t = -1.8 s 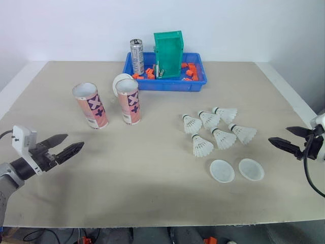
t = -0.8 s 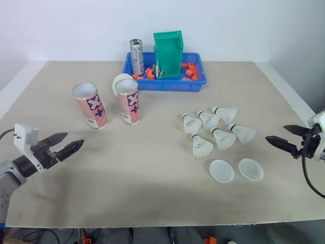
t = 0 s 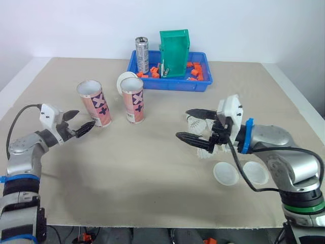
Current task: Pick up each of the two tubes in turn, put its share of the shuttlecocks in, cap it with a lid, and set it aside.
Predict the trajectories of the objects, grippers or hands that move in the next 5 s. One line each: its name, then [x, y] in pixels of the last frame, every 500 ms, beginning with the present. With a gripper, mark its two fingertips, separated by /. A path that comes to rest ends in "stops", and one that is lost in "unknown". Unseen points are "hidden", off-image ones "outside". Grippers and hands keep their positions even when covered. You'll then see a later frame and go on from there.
pink shuttlecock tube: [95, 104] [99, 104] [103, 104] [101, 103] [99, 110] [98, 144] [103, 150] [106, 152] [108, 154] [111, 156] [112, 156]
white shuttlecock: [205, 147] [206, 147] [207, 148] [206, 148] [206, 148] [206, 148] [206, 148] [208, 149] [208, 147] [206, 144] [192, 137]
white shuttlecock: [226, 140] hidden [229, 141] [228, 141] [228, 141] [229, 141] [230, 142] [232, 142] [233, 143] [234, 143] hidden
white shuttlecock: [213, 121] [214, 121] [215, 121] [215, 121] [215, 122] [216, 123] [216, 123] [218, 124] stops
left gripper: [79, 111]/[95, 121] [93, 107]/[109, 117] [102, 106]/[118, 115] [100, 105]/[115, 115] [98, 112]/[110, 123] [100, 143]/[96, 161] [102, 149]/[98, 167] [104, 151]/[100, 169] [106, 153]/[102, 171] [108, 154]/[104, 173] [109, 154]/[105, 173]
right gripper: [185, 112]/[176, 134] [174, 120]/[163, 144] [175, 120]/[162, 143] [176, 120]/[163, 143] [180, 123]/[166, 146] [194, 141]/[181, 163] [201, 151]/[186, 167] [204, 149]/[186, 161] [206, 150]/[195, 156] [205, 150]/[201, 152] [196, 145]/[193, 147]

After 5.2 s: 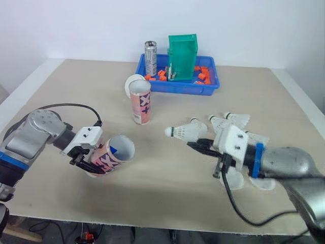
white shuttlecock: [183, 133] [156, 123] [150, 126] [138, 139] [119, 153] hidden hidden hidden hidden hidden hidden
white shuttlecock: [198, 128] hidden hidden hidden [195, 128] [195, 127] [194, 126] [196, 126] [196, 124] [178, 119] [151, 130]
right gripper: [190, 141]/[187, 143] [165, 130]/[163, 133] [159, 132]/[158, 135] [149, 143]/[149, 146] [166, 122]/[164, 141] [182, 122]/[172, 138] [196, 130]/[177, 137] [195, 130]/[184, 134] [191, 127]/[187, 129] [177, 125]/[175, 127] [156, 137]/[155, 140]

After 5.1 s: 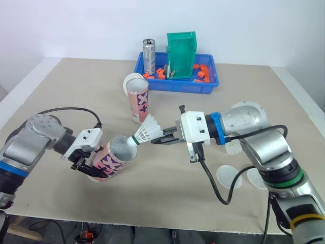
white shuttlecock: [146, 132] [123, 149] [118, 155] [121, 155] [122, 154] [122, 154] [123, 154] [123, 154] [123, 152] [123, 152] hidden
white shuttlecock: [234, 144] [234, 144] [233, 143] [232, 143] [231, 142] [229, 141] [221, 138] [183, 134] [146, 143] [131, 146] [124, 150]
white shuttlecock: hidden hidden [220, 123] [220, 123] [220, 123] [221, 123] [220, 123] [215, 124] [212, 124] hidden [210, 125]
right gripper: [151, 140]/[151, 142] [135, 131]/[145, 159] [203, 121]/[193, 143] [238, 146]/[221, 159] [238, 151]/[225, 160] [233, 149]/[225, 154] [223, 146]/[220, 148] [192, 142]/[190, 145] [157, 148]/[157, 151] [142, 141]/[147, 152] [134, 135]/[142, 154]

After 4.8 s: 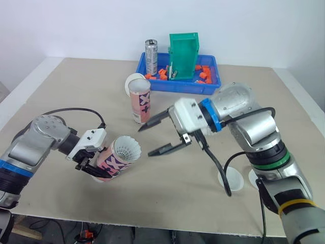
pink shuttlecock tube: [117, 159] [115, 158] [113, 158] [113, 158] [130, 139] [161, 135] [171, 149] [169, 152] [167, 153] stops
white shuttlecock: [125, 150] [123, 150] [121, 150] [121, 149] [133, 127] [162, 124] [172, 139] [170, 142] [168, 143] stops
white plastic lid: [231, 179] hidden hidden [227, 178] [228, 179] [228, 177] [227, 176] [227, 176] [211, 149] [191, 131] [172, 135]
left gripper: [115, 158]/[112, 177] [114, 157]/[111, 177] [112, 157]/[109, 177] [112, 157]/[110, 177] [131, 138]/[131, 161] [164, 135]/[167, 155] [174, 148]/[175, 167] [173, 151]/[174, 170] [172, 152]/[172, 171] [171, 153]/[170, 173] [170, 154]/[169, 174]
right gripper: [138, 131]/[148, 155] [127, 140]/[133, 154] [116, 149]/[119, 154] [123, 133]/[125, 136] [176, 126]/[180, 141] [216, 145]/[223, 162] [217, 157]/[223, 172] [220, 163]/[222, 168] [206, 134]/[206, 138] [186, 114]/[186, 118] [165, 120]/[166, 124]

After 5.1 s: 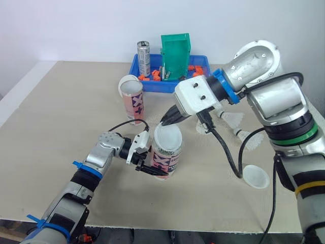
pink shuttlecock tube: [167, 155] [169, 156] [170, 156] [168, 156] [166, 156] [166, 158] [165, 157] [167, 156] [158, 156] [147, 153] [152, 153]
white plastic lid: [168, 136] [172, 142] [173, 145] [170, 144] [168, 145] [169, 147] [167, 147] [168, 147] [158, 146] [138, 144] [149, 143]
left gripper: [170, 155]/[169, 175] [172, 155]/[170, 175] [172, 156]/[170, 176] [171, 156]/[169, 177] [170, 157]/[168, 176] [171, 158]/[169, 178] [163, 154]/[160, 178] [141, 135]/[138, 161] [128, 136]/[127, 162] [121, 141]/[121, 167] [127, 140]/[127, 168]
right gripper: [160, 121]/[162, 125] [164, 128]/[166, 132] [161, 128]/[170, 140] [167, 135]/[172, 141] [166, 143]/[169, 146] [184, 119]/[187, 137] [196, 133]/[194, 157] [182, 149]/[179, 173] [166, 151]/[162, 176] [161, 151]/[160, 175] [169, 149]/[167, 172]

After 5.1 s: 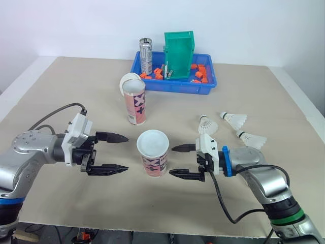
pink shuttlecock tube: [154, 153] [151, 153] [148, 153] [145, 154] [207, 128] [270, 102] [309, 113] [312, 126] [311, 124] [313, 126] [314, 128]
white plastic lid: [153, 143] [150, 143] [147, 143] [144, 143] [213, 114] [282, 84] [323, 94] [324, 108] [324, 105] hidden hidden
left gripper: [129, 140]/[128, 168] [126, 141]/[126, 168] [124, 142]/[123, 169] [121, 143]/[121, 170] [138, 133]/[139, 160] [155, 123]/[158, 149] [173, 115]/[181, 138] [183, 110]/[191, 133] [181, 109]/[189, 133] [165, 110]/[175, 129] [148, 110]/[160, 126]
right gripper: [171, 149]/[169, 172] [165, 149]/[162, 172] [158, 148]/[155, 172] [151, 148]/[148, 173] [210, 125]/[204, 144] [269, 102]/[259, 116] [307, 113]/[298, 125] [304, 124]/[293, 137] [311, 155]/[289, 153] [275, 146]/[255, 150] [240, 136]/[222, 147]

